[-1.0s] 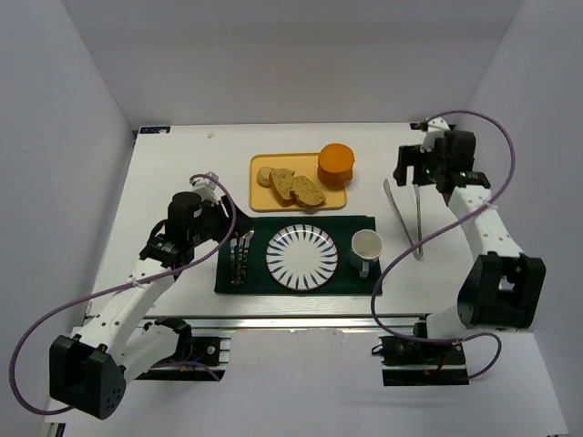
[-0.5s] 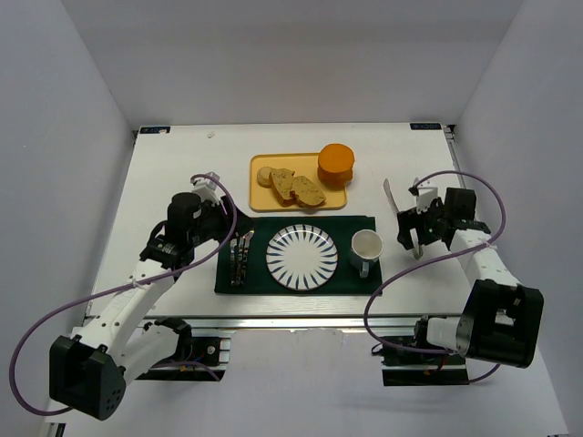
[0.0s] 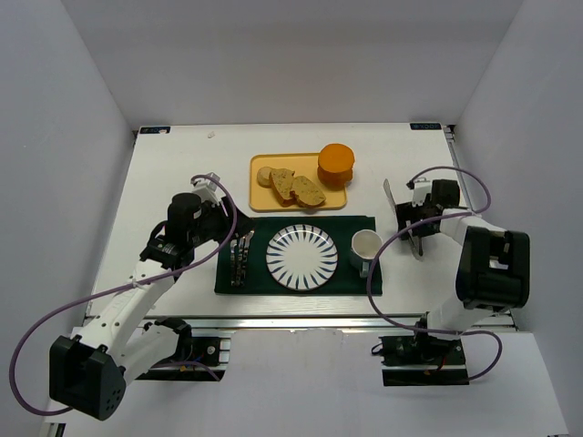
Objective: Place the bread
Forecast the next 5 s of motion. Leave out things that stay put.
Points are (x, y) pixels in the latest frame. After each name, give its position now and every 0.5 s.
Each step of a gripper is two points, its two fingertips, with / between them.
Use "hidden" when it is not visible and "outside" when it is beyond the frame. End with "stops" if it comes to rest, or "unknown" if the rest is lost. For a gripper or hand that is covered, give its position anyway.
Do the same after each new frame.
metal tongs: (407, 218) (407, 206) (324, 157) (284, 175) (285, 185) hidden hidden hidden hidden hidden (294, 217)
small round bread roll: (265, 176) (265, 176) (265, 176) (265, 176) (265, 176) hidden hidden hidden hidden hidden (266, 206)
robot's left gripper: (246, 224)/(256, 223) (242, 224)/(252, 223) (234, 225)/(246, 223) (217, 231)/(231, 229) (214, 235)/(228, 232) stops
robot's right gripper: (399, 234)/(422, 229) (408, 213)/(409, 213) (324, 170)/(330, 164) (285, 181)/(290, 173) (280, 190)/(286, 178) (280, 191)/(286, 178) (280, 198)/(285, 186) (282, 196)/(285, 188) (280, 197)/(282, 192) (279, 188)/(281, 184) (305, 219)/(307, 214)

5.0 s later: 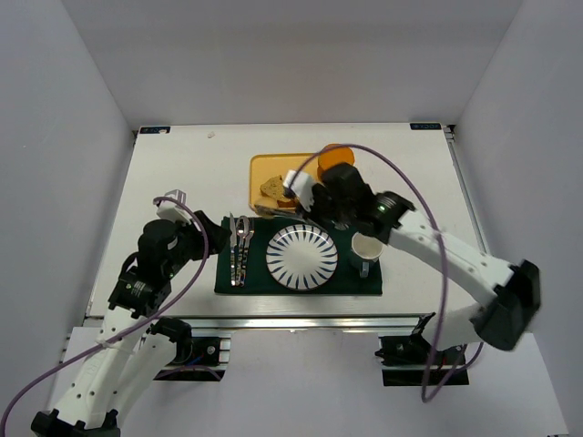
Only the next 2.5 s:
metal tongs: (294, 217) (319, 256) (321, 253) (325, 222) (417, 197) (410, 222)
small round bread roll: (266, 206) (292, 251) stops
robot's left gripper: (213, 233)/(229, 230) (220, 229)/(237, 226) (219, 227)/(236, 224) (221, 228)/(238, 225) (226, 226)/(241, 223) (231, 223)/(246, 220)
robot's right gripper: (305, 219)/(307, 215) (334, 261)/(336, 256) (332, 263)/(336, 249) (333, 232)/(337, 225) (420, 196)/(424, 196) (403, 232)/(423, 230)

